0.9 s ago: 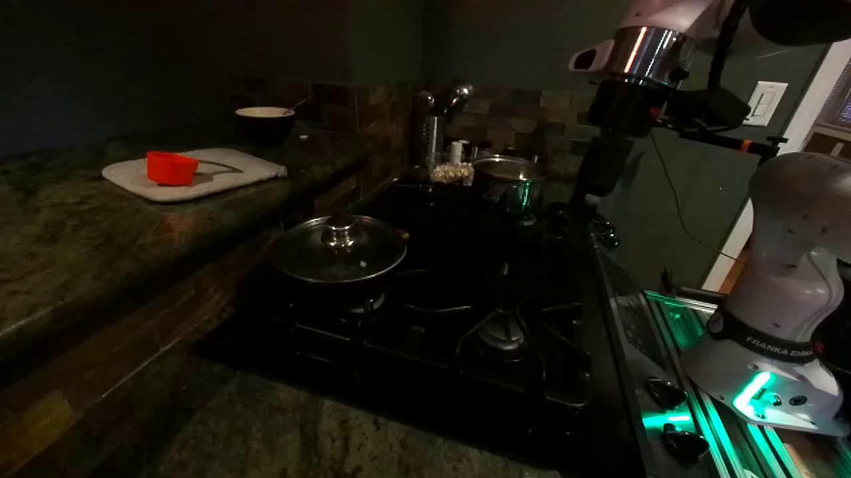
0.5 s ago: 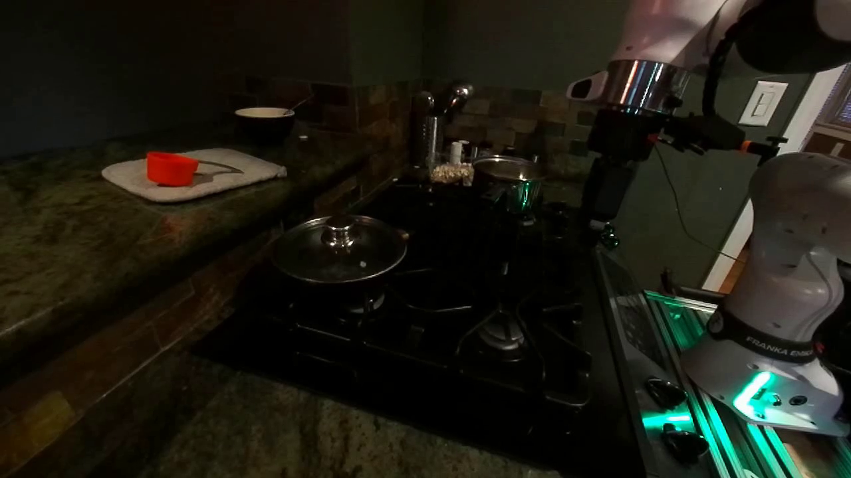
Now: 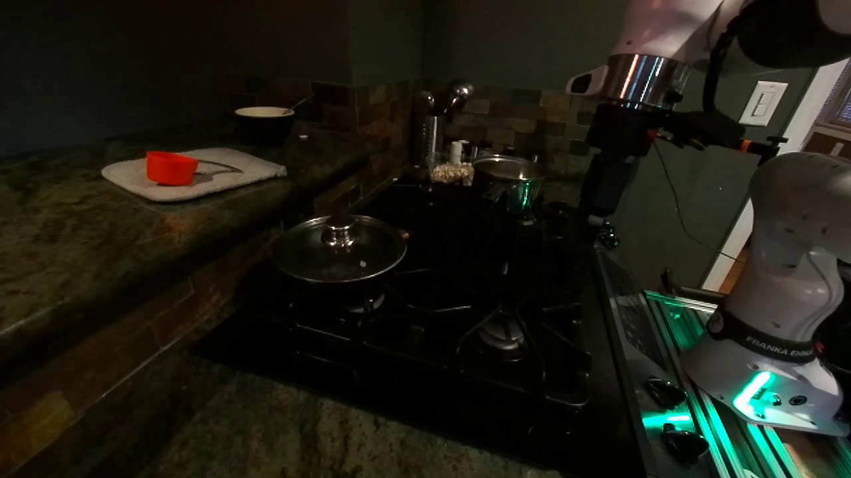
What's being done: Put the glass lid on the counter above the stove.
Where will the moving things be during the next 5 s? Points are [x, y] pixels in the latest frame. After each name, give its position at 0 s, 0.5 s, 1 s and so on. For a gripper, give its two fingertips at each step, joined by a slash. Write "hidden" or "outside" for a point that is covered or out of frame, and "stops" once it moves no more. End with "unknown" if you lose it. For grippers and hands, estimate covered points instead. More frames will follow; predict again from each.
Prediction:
glass lid with metal knob: [339, 247] [339, 247] [339, 247] [339, 247] [339, 247] [339, 247] [339, 247] [339, 248] [339, 248] [345, 225] [350, 193]
gripper: [578, 225]/[582, 242] [542, 202]/[547, 223] [473, 164]/[472, 187] [403, 153]/[396, 179] [368, 167]/[358, 196] [347, 173]/[335, 201] [348, 199]/[336, 227] [346, 221]/[340, 239] [345, 223]/[339, 239] [352, 202]/[347, 219] [360, 169]/[354, 184]

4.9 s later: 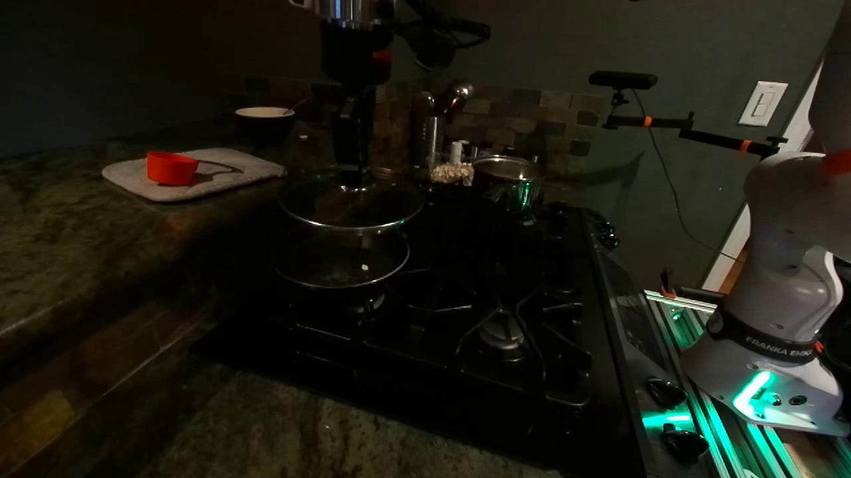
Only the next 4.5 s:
glass lid with metal knob: [351, 198] [340, 161] [330, 123] [326, 121] [311, 136] [298, 146] [291, 148] [285, 151] stops
gripper: [359, 168]/[354, 183] [353, 161]/[346, 175] [343, 100]/[331, 108] [338, 100]/[324, 107] [320, 122]/[305, 130] [310, 125]/[294, 133] [304, 132]/[288, 140] [297, 131]/[280, 139] [298, 123]/[266, 136] [303, 113]/[269, 128]

